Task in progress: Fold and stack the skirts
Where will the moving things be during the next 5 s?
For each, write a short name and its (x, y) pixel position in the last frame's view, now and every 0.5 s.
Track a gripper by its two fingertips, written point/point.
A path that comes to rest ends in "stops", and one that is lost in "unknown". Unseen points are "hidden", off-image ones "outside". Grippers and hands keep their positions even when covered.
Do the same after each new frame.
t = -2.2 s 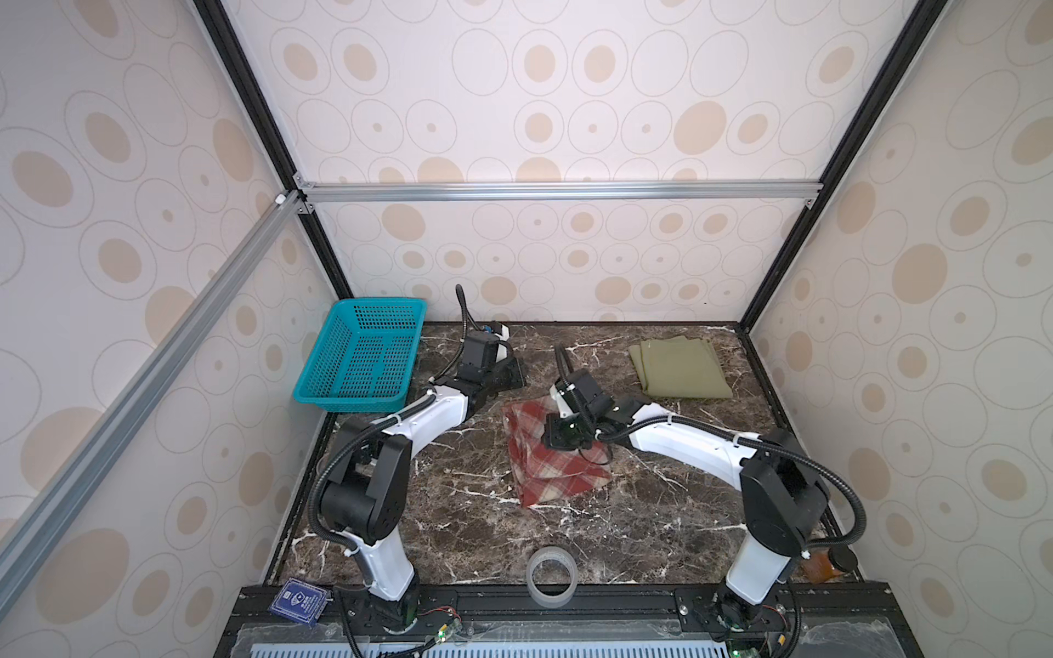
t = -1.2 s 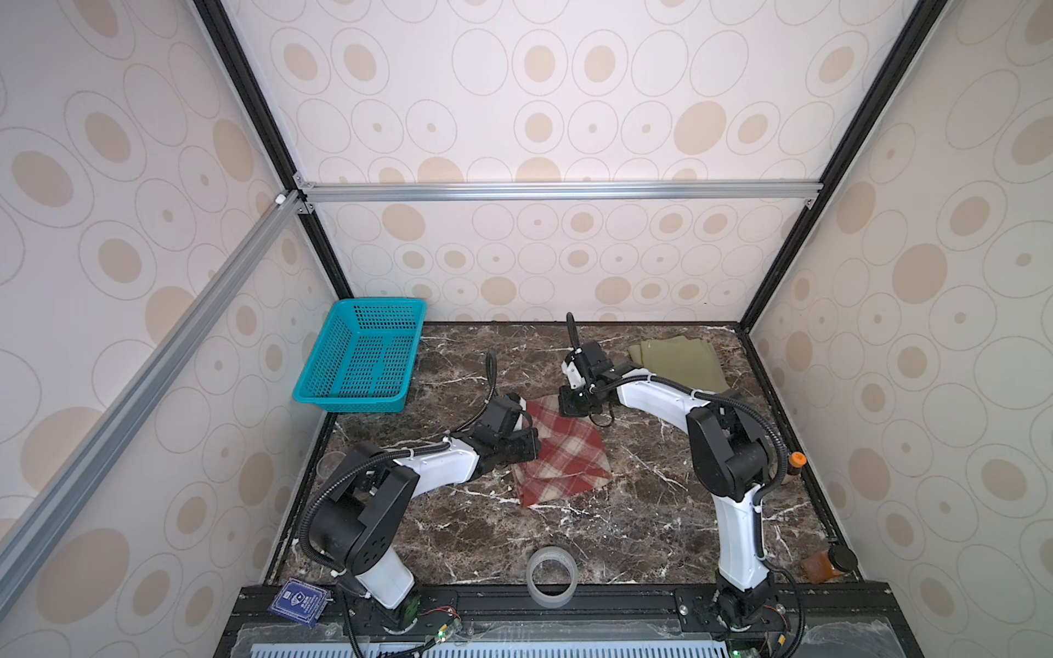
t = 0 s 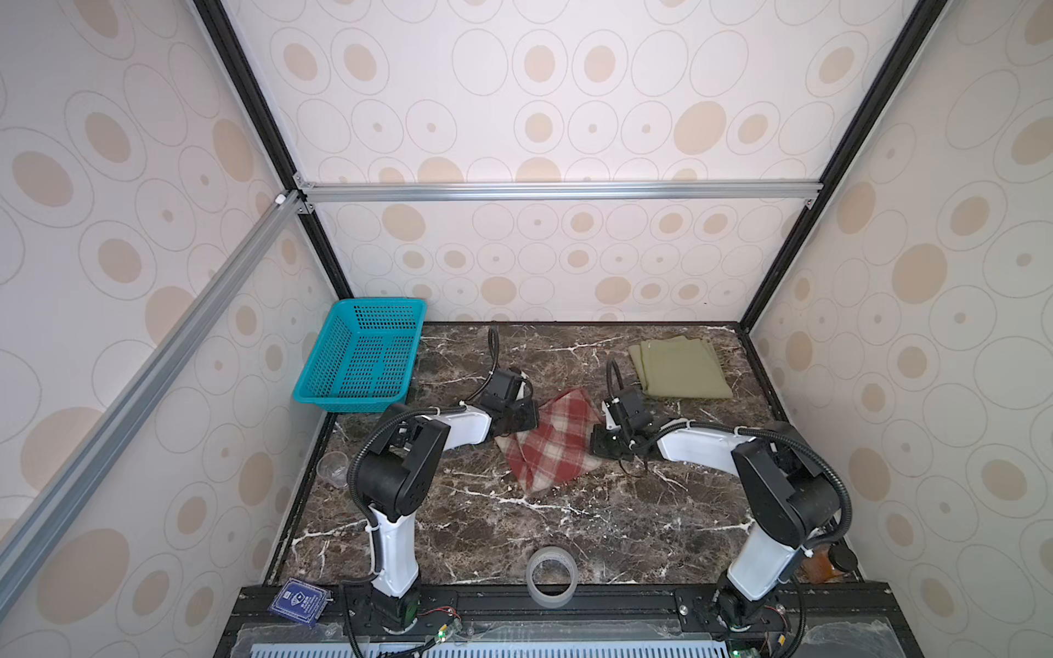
robot's left gripper: (534, 415)/(535, 415) (527, 400)/(533, 400) (507, 414)/(517, 412) (506, 416)/(514, 414) (529, 409)/(537, 408) (550, 432)/(556, 433) stops
robot's right gripper: (591, 449)/(591, 449) (560, 440)/(570, 442) (576, 417)/(592, 420) (582, 423)/(591, 424) (585, 416)/(603, 420) (590, 441)/(610, 446) (588, 444)/(606, 450) (580, 437)/(595, 443) (585, 439)/(599, 445) (581, 439)/(593, 444) (572, 438)/(583, 442)

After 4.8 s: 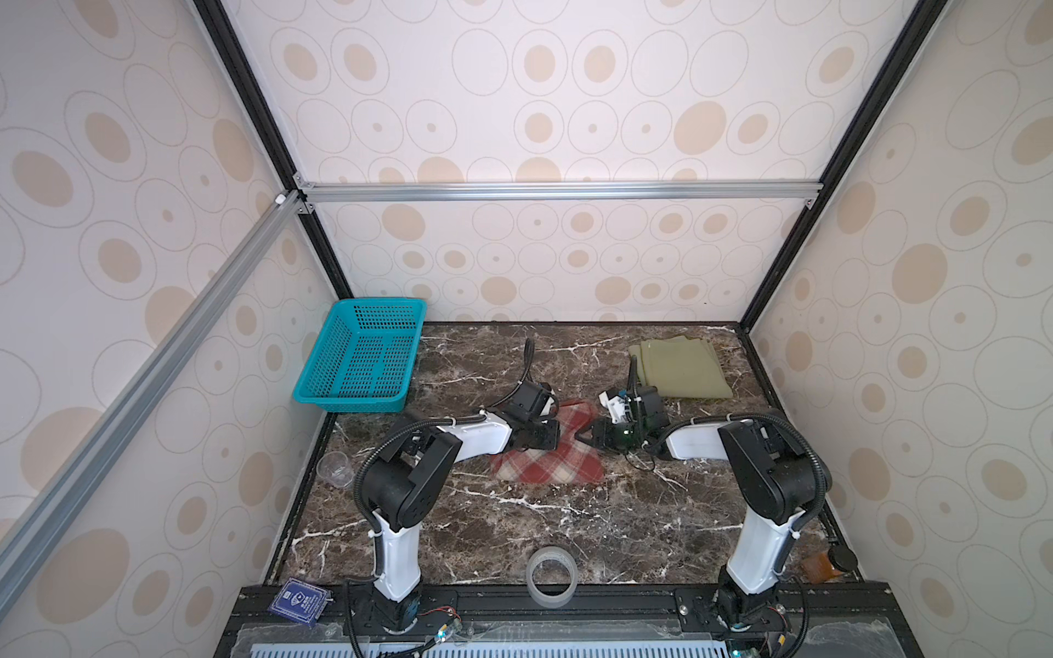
red plaid skirt: (550, 446) (550, 445) (552, 444) (561, 439) (579, 413) (609, 382) (633, 362) (652, 345) (672, 343) (679, 348) (680, 351)
robot's left gripper: (554, 438)/(558, 438) (555, 437)/(558, 437) (552, 428)/(554, 428) (521, 417)/(523, 416) (515, 415)/(518, 415) (513, 416)/(516, 415) (515, 408)/(518, 407) stops
robot's right gripper: (575, 439)/(586, 443) (576, 441)/(578, 442) (580, 443)/(583, 443) (589, 430)/(592, 431) (605, 399)/(607, 399) (627, 367)/(630, 367) (651, 341)/(653, 341) (667, 328)/(668, 328) (686, 327)/(687, 328) (702, 334)/(703, 335) (706, 337)/(707, 338)

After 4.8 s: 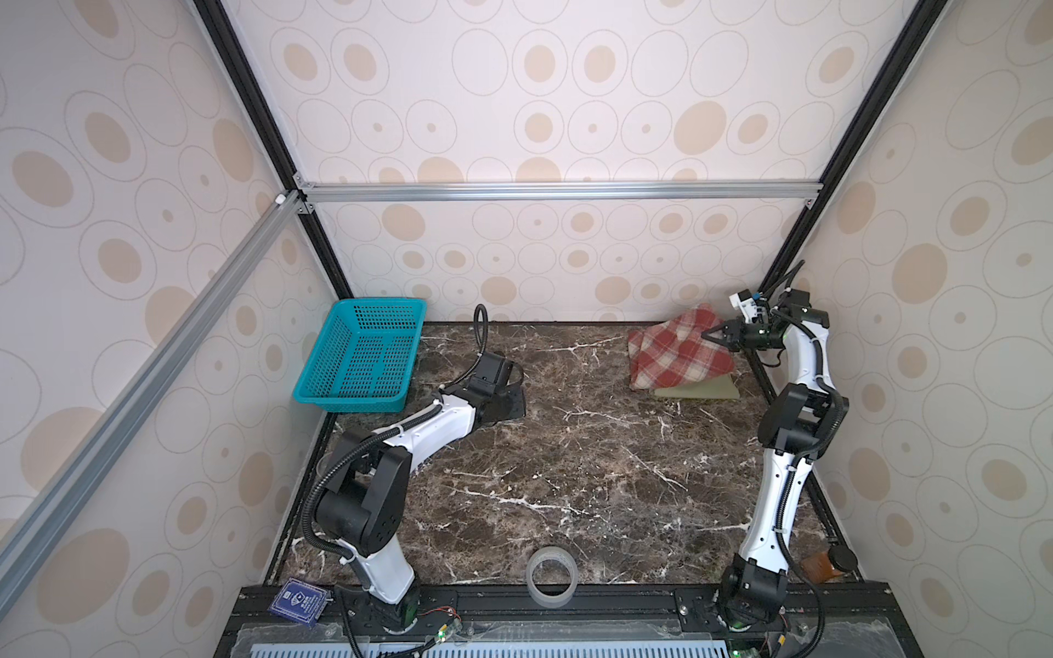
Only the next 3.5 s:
robot's left gripper: (514, 404)/(517, 404) (515, 406)/(518, 406) (517, 405)/(519, 405) (518, 400)/(520, 400) (474, 372)/(492, 368) (419, 382)/(457, 369) (394, 398)/(436, 389) (389, 409)/(431, 402)
robot's right gripper: (703, 335)/(704, 336) (706, 346)/(708, 347) (707, 352)/(718, 359) (728, 347)/(745, 354) (707, 348)/(730, 353) (666, 398)/(708, 402) (679, 422)/(722, 428) (676, 418)/(719, 423)

